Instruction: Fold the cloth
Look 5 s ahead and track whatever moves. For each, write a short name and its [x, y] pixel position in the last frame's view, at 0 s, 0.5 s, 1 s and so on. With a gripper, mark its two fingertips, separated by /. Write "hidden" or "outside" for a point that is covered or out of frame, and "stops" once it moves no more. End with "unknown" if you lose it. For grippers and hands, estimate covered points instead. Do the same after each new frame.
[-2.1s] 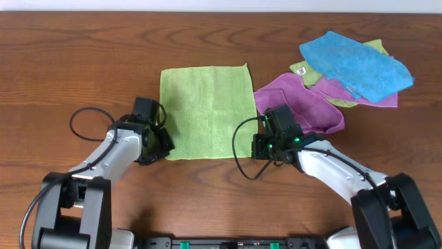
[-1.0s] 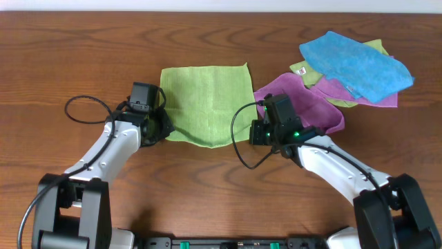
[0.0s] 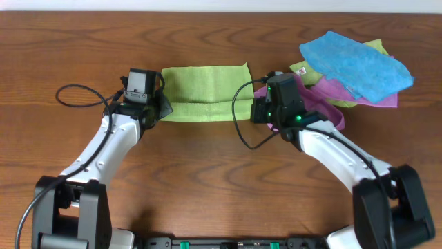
robot's left gripper: [158, 106]/[159, 106] [160, 105]/[160, 105] [158, 93]/[159, 93] [160, 85]/[160, 85] [157, 77]/[158, 77] [157, 70]/[158, 69] [157, 72]/[158, 72] [157, 69]/[158, 69] [142, 78]/[168, 65] [141, 92]/[167, 81] [141, 88]/[168, 77]
robot's right gripper: [256, 105]/[256, 105] [252, 92]/[252, 92] [248, 89]/[248, 89] [249, 85]/[249, 85] [254, 79]/[254, 79] [250, 69]/[250, 69] [252, 71]/[252, 71] [251, 69]/[251, 69] [237, 73]/[265, 72] [238, 86]/[267, 85] [237, 81]/[264, 79]

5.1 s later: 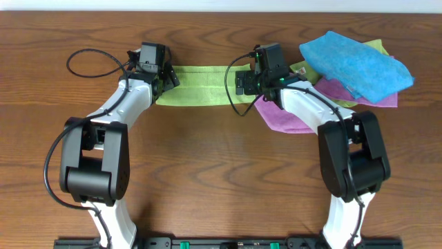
robot's left gripper: [141, 88]/[168, 77] [110, 112]/[141, 99] [112, 138]/[141, 129] [104, 174]/[134, 161] [104, 185]/[134, 170] [110, 166]/[142, 152] [141, 119]/[169, 111] [150, 82]/[178, 77] [157, 89]/[182, 84] [157, 91]/[176, 87] [157, 91]/[177, 88]
robot's right gripper: [236, 81]/[264, 79] [235, 84]/[263, 83] [232, 86]/[259, 84] [230, 84]/[256, 82] [232, 85]/[248, 84] [232, 88]/[238, 88] [233, 88]/[239, 88] [233, 88]/[239, 88] [235, 88]/[237, 88] stops

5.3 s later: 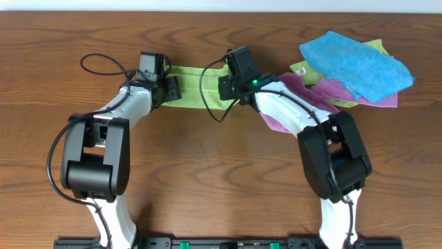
light green cloth: [195, 86] [195, 84] [194, 85] [191, 87] [190, 87] [186, 87] [182, 87] [178, 87] [172, 86] [166, 85] [165, 85]
robot's left gripper: [157, 92]/[176, 88] [157, 92]/[177, 89] [154, 98]/[179, 93] [148, 96]/[176, 91] [126, 110]/[156, 105] [111, 124]/[142, 120] [101, 137]/[134, 132] [95, 150]/[129, 144] [95, 156]/[129, 149] [98, 156]/[131, 149] [98, 159]/[131, 152]
robot's right gripper: [226, 86]/[226, 86] [222, 77]/[222, 77] [222, 76]/[222, 76] [219, 79]/[219, 79] [216, 80]/[216, 80] [211, 77]/[211, 77] [212, 80]/[212, 80] [198, 79]/[198, 79] [185, 78]/[185, 78] [166, 79]/[166, 79] [155, 85]/[156, 85]

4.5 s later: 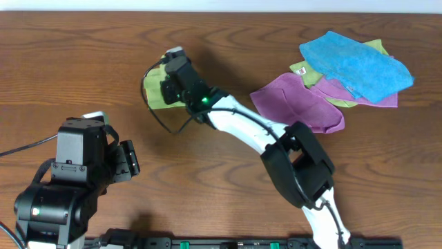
robot's left gripper: [98, 156]/[131, 149] [98, 159]/[131, 152] [98, 160]/[131, 153] [98, 161]/[130, 154] [100, 161]/[132, 154] [100, 161]/[132, 154] [99, 160]/[135, 152] [116, 147]/[149, 140] [123, 146]/[154, 141] stops
robot's right gripper: [166, 79]/[166, 79] [155, 85]/[156, 85] [154, 85]/[159, 83] [142, 88]/[170, 79] [135, 89]/[163, 79] [136, 92]/[164, 81] [139, 90]/[169, 79] [189, 87]/[221, 81] [234, 93]/[271, 87] [315, 95]/[356, 99] [332, 152]/[368, 161]

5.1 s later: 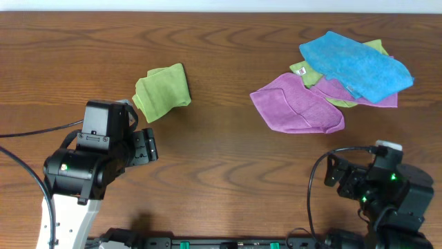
robot's left gripper: [122, 146]/[153, 141] [123, 145]/[152, 141] [122, 145]/[151, 141] [127, 133]/[156, 129] [138, 137]/[161, 124] [152, 120]/[168, 96] [160, 115]/[172, 89] [169, 119]/[176, 91] [166, 117]/[172, 89] [151, 108]/[153, 87] [153, 96]/[153, 95]
robot's right gripper: [330, 155]/[366, 164] [325, 156]/[359, 166] [315, 168]/[349, 171] [314, 168]/[348, 169] [315, 166]/[349, 167] [316, 165]/[351, 166] stops

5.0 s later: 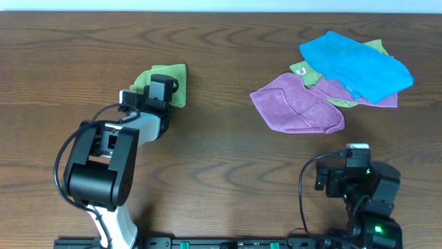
light green cloth: [160, 87] [164, 84] [151, 78] [137, 72] [130, 64] [125, 56] [129, 65] [135, 72] [139, 77] stops
robot's left gripper: [153, 96]/[153, 95] [155, 83]/[155, 83] [144, 80]/[144, 79] [129, 67]/[130, 66] [122, 56]/[122, 55] [118, 51]/[119, 51] [123, 62]/[123, 62] [127, 74]/[127, 73] [126, 87]/[132, 61] [132, 101]/[139, 75] [125, 115]/[135, 86]

